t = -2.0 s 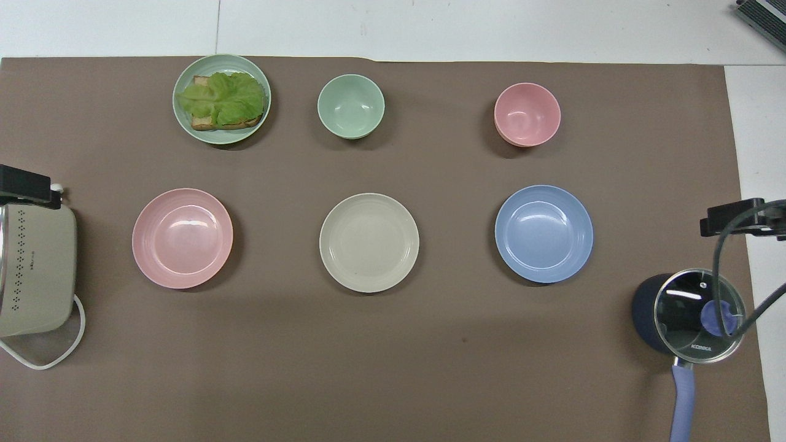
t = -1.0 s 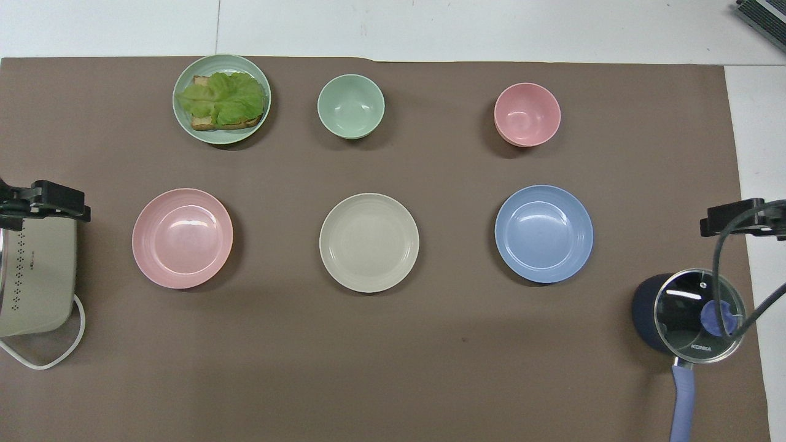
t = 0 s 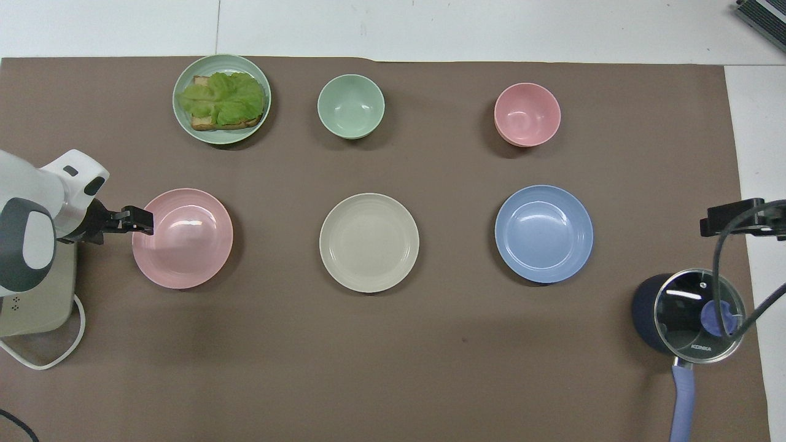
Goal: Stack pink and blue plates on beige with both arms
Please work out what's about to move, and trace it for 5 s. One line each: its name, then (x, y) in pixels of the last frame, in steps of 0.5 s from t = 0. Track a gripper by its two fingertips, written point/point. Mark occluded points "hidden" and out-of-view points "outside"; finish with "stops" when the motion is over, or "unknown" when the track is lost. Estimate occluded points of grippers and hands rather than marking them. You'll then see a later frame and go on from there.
pink plate: (183, 238) (183, 238) (183, 238) (190, 244) (213, 241) (292, 233) (347, 234) (368, 241) stops
robot's left gripper: (148, 228)/(101, 237) (154, 235)/(110, 244) (147, 241)/(128, 245) (140, 249)/(137, 250) (152, 246)/(150, 246) (236, 239)/(233, 239) (298, 241)/(296, 241) (320, 250)/(317, 250) (320, 250)/(318, 250) (337, 243)/(302, 249) (298, 214)/(254, 223)
robot's right gripper: (780, 231)/(708, 228) (780, 231)/(708, 228) (776, 232)/(704, 229) (769, 230)/(698, 221) (765, 233)/(695, 224) (760, 233)/(691, 225) (760, 236)/(691, 228) (760, 238)/(691, 229) (758, 239)/(689, 231) (758, 239)/(689, 231) (738, 238)/(674, 230)

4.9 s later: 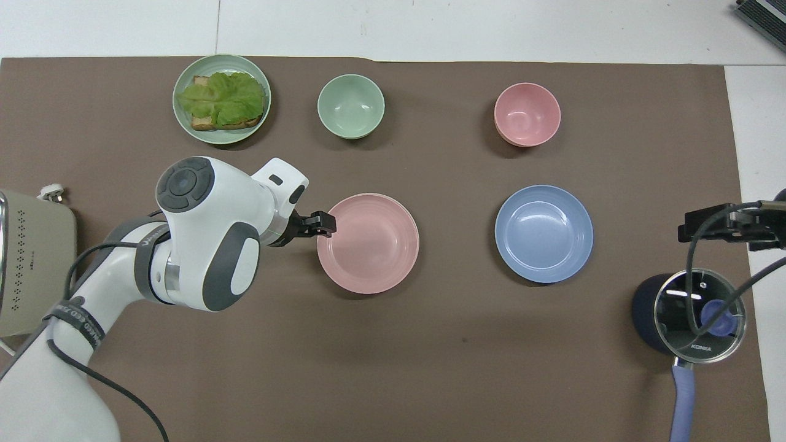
blue plate: (544, 233) (544, 233) (544, 233) (544, 233) (544, 233) (548, 237) (548, 242) (555, 239) (565, 246) (537, 242) (459, 237)
robot's left gripper: (321, 227)/(279, 236) (222, 194)/(175, 202) (159, 190)/(107, 194) (116, 189)/(53, 192) (93, 191)/(26, 195) stops
robot's right gripper: (750, 241)/(683, 233) (702, 232)/(644, 226) (666, 221)/(617, 218) (632, 232)/(589, 232) (620, 245)/(580, 245) (602, 248)/(584, 247) (595, 243)/(593, 243) (606, 236)/(604, 236) (624, 238)/(623, 238) (601, 231)/(599, 231) (520, 235)/(518, 235)

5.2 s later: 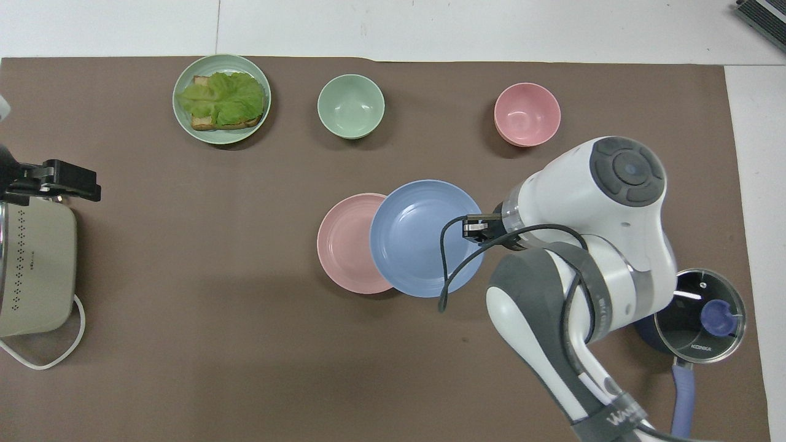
blue plate: (427, 238) (386, 242) (372, 245) stops
robot's right gripper: (490, 240)/(487, 240) (440, 246)/(438, 246) (420, 250)/(418, 249) (421, 249)/(419, 249) (432, 250)/(407, 247) (457, 232)/(413, 228) (526, 206)/(477, 200) (623, 197)/(566, 187) (716, 207)/(654, 197) (769, 217)/(699, 210) (770, 226)/(699, 220)

